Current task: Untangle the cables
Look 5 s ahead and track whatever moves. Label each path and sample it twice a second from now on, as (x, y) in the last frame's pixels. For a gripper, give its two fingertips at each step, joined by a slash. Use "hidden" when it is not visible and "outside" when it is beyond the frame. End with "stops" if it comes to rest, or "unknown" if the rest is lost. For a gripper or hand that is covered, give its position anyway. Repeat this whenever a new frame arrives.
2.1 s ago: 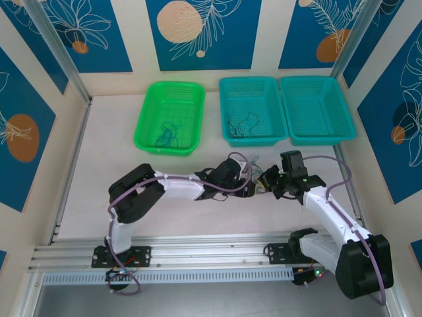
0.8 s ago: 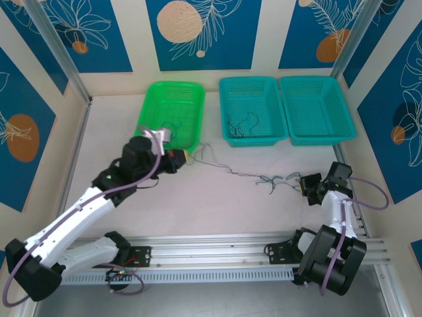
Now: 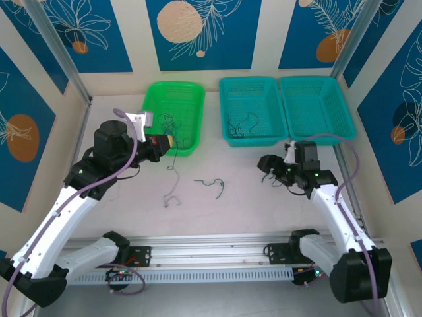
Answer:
thin black cable: (171, 131) (185, 135) (196, 142) (194, 137) (214, 137) (228, 136) (228, 137) (228, 136) (250, 128) (238, 105) (246, 81)
black cable: (172, 175) (187, 158) (205, 179) (194, 162) (194, 177) (239, 166) (231, 169) (216, 171) (228, 168) (239, 168) (239, 168)
robot's left gripper: (171, 138)/(171, 138) (185, 142)/(185, 142) (193, 148)/(193, 148) (189, 148)/(189, 148) (186, 148)/(186, 148) (175, 155)/(177, 155) (184, 159)/(196, 165) (170, 166)/(189, 173) (156, 172)/(177, 176) (182, 161)/(195, 164) (177, 165)/(190, 162)
robot's right gripper: (261, 164)/(273, 172) (225, 160)/(242, 150) (196, 163)/(204, 138) (197, 142)/(197, 141) (264, 115)/(265, 115) (294, 117)/(294, 117) (259, 107)/(259, 107) (252, 98)/(252, 98) (265, 83)/(265, 83) (267, 61)/(267, 62) (258, 56)/(258, 56)

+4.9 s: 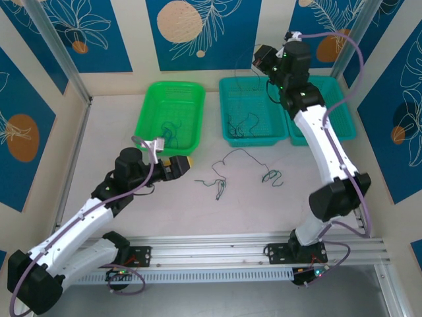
thin black cable: (247, 76) (243, 100) (241, 118) (245, 115) stops
black cable: (239, 168) (239, 168) (239, 168) (239, 168) (239, 168) (242, 167) (234, 138) (234, 108) (243, 109) (242, 118) (242, 119)
robot's left gripper: (178, 163)/(191, 160) (171, 168)/(187, 167) (166, 170)/(184, 174) (164, 172)/(182, 178) (163, 172)/(181, 178) (167, 172)/(183, 180) (178, 167)/(187, 180) (176, 168)/(186, 181) (172, 172)/(184, 185) (172, 172)/(185, 184) (178, 169)/(190, 180)
robot's right gripper: (260, 49)/(260, 49) (250, 86)/(260, 94) (246, 109)/(262, 117) (212, 160)/(232, 160) (211, 162)/(225, 161) (222, 153)/(222, 153) (230, 106)/(230, 106) (249, 34)/(250, 35) (245, 82)/(249, 83) (245, 98)/(260, 103) (274, 163)/(285, 171)

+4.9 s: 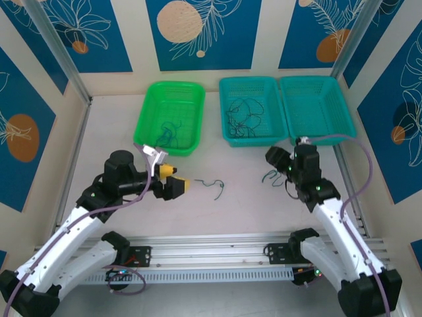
green cable: (272, 178) (272, 177) (275, 163) (293, 130) (297, 117) (297, 114) stops
green cable: (213, 186) (213, 186) (213, 186) (213, 186) (213, 186) (213, 186) (213, 186) (224, 178) (252, 158) (279, 138) (293, 125)
robot's left gripper: (177, 170)/(189, 181) (177, 168)/(189, 180) (178, 171)/(189, 183) (174, 167)/(187, 177) (162, 168)/(180, 174) (158, 170)/(179, 172) (157, 175)/(178, 177) (156, 176)/(178, 179) (170, 178)/(188, 183) (189, 151)/(202, 159) (198, 134)/(211, 143)
robot's right gripper: (271, 150)/(283, 157) (273, 181)/(279, 187) (276, 175)/(277, 175) (293, 135)/(294, 136) (300, 106)/(307, 119) (283, 119)/(293, 129) (223, 171)/(237, 170) (219, 187)/(223, 186) (224, 174)/(226, 174) (267, 136)/(268, 137) (300, 109)/(301, 110)

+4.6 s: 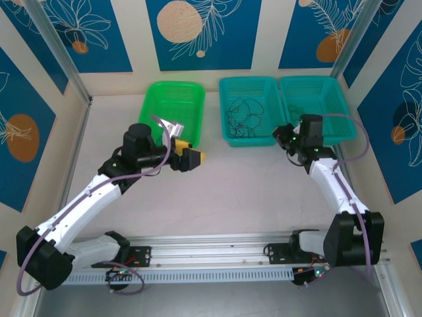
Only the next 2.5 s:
green cable: (285, 134) (296, 123) (306, 112) stops
robot's left gripper: (193, 147)/(205, 155) (196, 135)/(210, 143) (156, 150)/(179, 156) (117, 163)/(143, 163) (117, 165)/(141, 165) (124, 154)/(147, 155)
robot's right gripper: (275, 132)/(276, 133) (301, 102)/(304, 108) (290, 117)/(301, 128) (279, 156)/(296, 159) (268, 150)/(289, 151) (268, 148)/(289, 149)

